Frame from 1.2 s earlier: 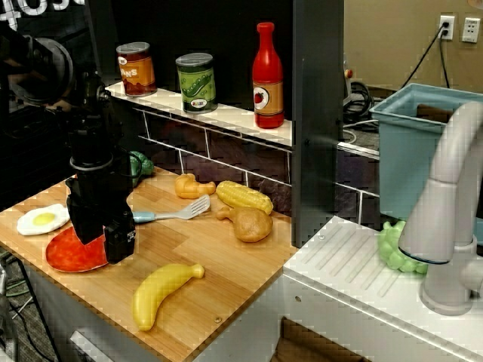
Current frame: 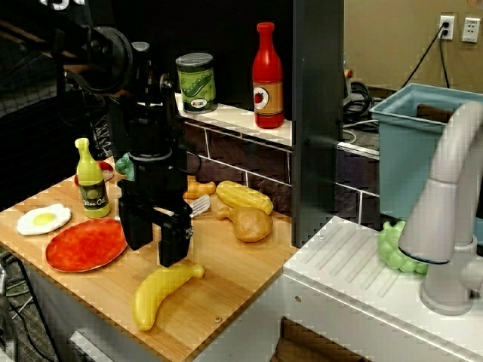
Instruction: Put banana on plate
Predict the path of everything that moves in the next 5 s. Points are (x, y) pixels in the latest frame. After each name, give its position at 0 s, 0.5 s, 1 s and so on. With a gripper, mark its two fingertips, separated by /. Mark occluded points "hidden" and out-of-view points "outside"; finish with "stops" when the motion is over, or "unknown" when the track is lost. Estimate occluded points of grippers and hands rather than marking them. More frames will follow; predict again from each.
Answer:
yellow toy banana: (160, 289) (157, 290) (155, 291) (149, 266) (134, 245) (106, 230) (92, 229) (95, 246) stops
black robot gripper: (138, 246)/(171, 263) (135, 271)/(166, 288) (131, 296)/(162, 314) (125, 271)/(156, 286) (111, 249)/(140, 263) (84, 234)/(111, 246) (67, 225)/(93, 238) stops

